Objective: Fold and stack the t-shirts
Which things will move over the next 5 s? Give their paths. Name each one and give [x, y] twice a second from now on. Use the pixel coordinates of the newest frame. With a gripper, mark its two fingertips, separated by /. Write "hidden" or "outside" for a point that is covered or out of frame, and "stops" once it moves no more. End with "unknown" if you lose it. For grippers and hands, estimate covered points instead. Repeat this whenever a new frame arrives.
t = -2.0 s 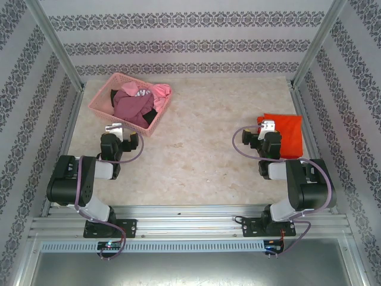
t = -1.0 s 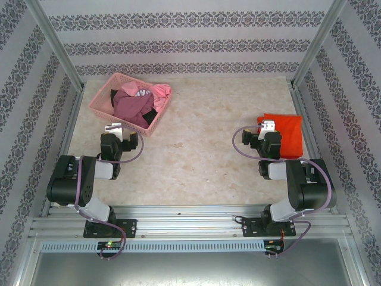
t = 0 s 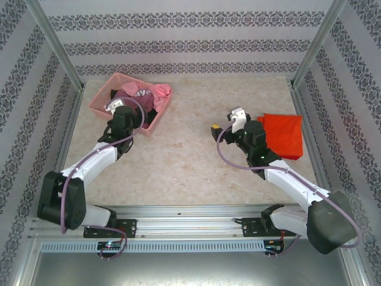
pink t-shirt: [150, 94] [150, 94] [150, 94] [155, 95] [141, 89] [128, 82] [119, 82] [113, 82] stops
pink laundry basket: [130, 104] [130, 104] [130, 104] [134, 103] [122, 98] [111, 94] [103, 95] [97, 96] stops
maroon t-shirt with white lettering: [133, 107] [133, 107] [133, 107] [136, 107] [125, 102] [114, 96] [107, 96] [102, 97] stops
black garment: [135, 108] [135, 108] [135, 108] [137, 107] [126, 103] [116, 98] [108, 99] [102, 100] stops
robot's left gripper: [123, 116]/[141, 107] [126, 131]/[138, 117] [130, 126]/[133, 120] [129, 121]/[130, 120] [116, 122]/[116, 121] [118, 108]/[118, 108] [115, 110]/[115, 109] [107, 111]/[107, 110] [103, 118]/[102, 99] [91, 92]/[101, 74] [119, 98]/[126, 84]
robot's right gripper: [214, 123]/[234, 114] [210, 127]/[229, 118] [208, 127]/[227, 119] [207, 128]/[226, 119] [203, 127]/[222, 118] [203, 128]/[221, 118] [202, 130]/[220, 120] [200, 130]/[218, 121] [197, 128]/[214, 119] [190, 128]/[207, 118] [188, 130]/[205, 120]

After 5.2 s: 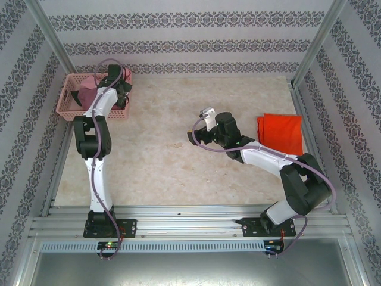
pink t-shirt: [111, 82] [115, 80] [119, 78] [130, 73] [152, 86] [157, 113] [155, 117] [166, 112] [193, 119] [200, 122] [200, 123]
robot's left gripper: [123, 96]/[127, 86] [125, 81]/[125, 81] [119, 69]/[119, 69] [121, 40]/[121, 40] [147, 47]/[147, 47] [147, 111]/[161, 99] [126, 127]/[139, 113] [123, 130]/[136, 115] [132, 123]/[143, 108] [148, 124]/[156, 112] [154, 114]/[159, 107]
robot's right gripper: [189, 130]/[205, 120] [189, 130]/[206, 120] [189, 130]/[206, 120] [187, 131]/[204, 121] [185, 133]/[201, 122] [189, 134]/[206, 125] [168, 133]/[181, 127] [183, 116]/[183, 116] [237, 118]/[237, 118] [242, 128]/[242, 128] [244, 129]/[244, 129]

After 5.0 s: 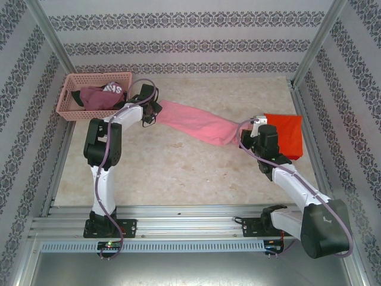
pink t-shirt: [200, 123] [200, 123] [201, 117] [198, 111] [194, 110] [192, 114] [198, 134] [198, 126] stops
robot's left gripper: [154, 114]/[159, 107] [156, 116]/[156, 115] [149, 105]/[149, 105] [113, 66]/[113, 66] [125, 72]/[125, 72] [126, 90]/[126, 90] [141, 105]/[141, 105] [142, 92]/[155, 78] [143, 114]/[148, 109] [146, 104]/[148, 101] [148, 108]/[151, 104]
robot's right gripper: [244, 129]/[244, 129] [245, 129]/[245, 129] [247, 120]/[247, 120] [271, 101]/[271, 101] [249, 93]/[249, 93] [254, 99]/[254, 99] [234, 104]/[234, 104] [231, 90]/[243, 90] [225, 122]/[237, 122] [220, 131]/[232, 131] [220, 131]/[233, 131]

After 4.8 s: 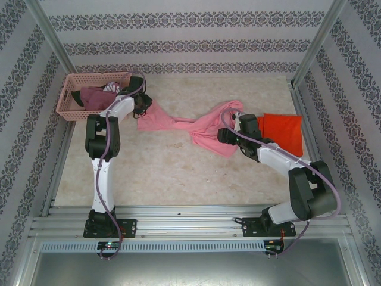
robot's left gripper: [147, 105]/[149, 102] [148, 108]/[151, 104] [150, 104]/[150, 104] [146, 101]/[148, 97] [146, 105]/[149, 101] [143, 101]/[147, 96] [148, 104]/[150, 102] [156, 119]/[156, 119] [148, 119]/[148, 119] [141, 128]/[145, 122] [142, 132]/[146, 126]

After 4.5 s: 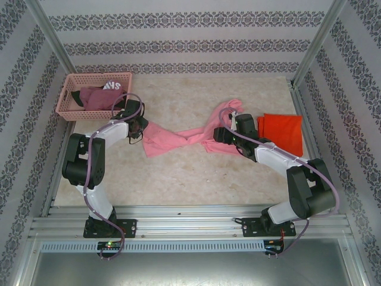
pink t-shirt: [199, 133] [199, 133] [199, 133] [199, 133] [199, 132] [198, 131] [197, 129] [195, 118] [199, 103] [203, 87] [190, 91]
robot's left gripper: [141, 128]/[145, 122] [142, 132]/[146, 126] [146, 126]/[146, 126] [144, 128]/[144, 128] [138, 110]/[138, 110] [137, 112]/[137, 112] [137, 112]/[137, 112] [120, 89]/[120, 89] [117, 82]/[117, 82] [128, 54]/[128, 54] [114, 79]/[114, 79]
robot's right gripper: [215, 130]/[228, 131] [215, 130]/[228, 130] [216, 131]/[228, 131] [227, 142]/[239, 145] [242, 149]/[252, 154] [235, 155]/[240, 157] [235, 142]/[235, 142] [259, 110]/[259, 110] [263, 92]/[263, 92] [250, 53]/[250, 53] [260, 88]/[260, 88]

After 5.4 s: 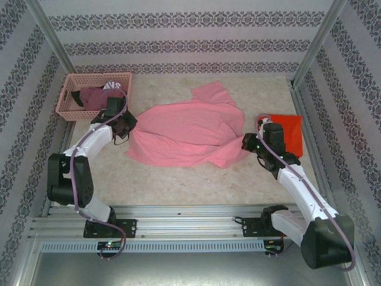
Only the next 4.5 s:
robot's left gripper: [134, 121]/[134, 121] [130, 142]/[137, 135] [129, 142]/[145, 129] [139, 124]/[154, 114] [149, 112]/[163, 104] [154, 99]/[170, 92] [155, 102]/[171, 95] [130, 135]/[142, 125] [123, 150]/[131, 138] [122, 152]/[129, 140]
robot's right gripper: [245, 135]/[245, 135] [244, 146]/[246, 147] [222, 125]/[236, 127] [198, 123]/[210, 124] [211, 131]/[222, 133] [212, 129]/[224, 132] [217, 134]/[229, 137] [228, 156]/[236, 158] [222, 172]/[225, 172] [215, 182]/[220, 182]

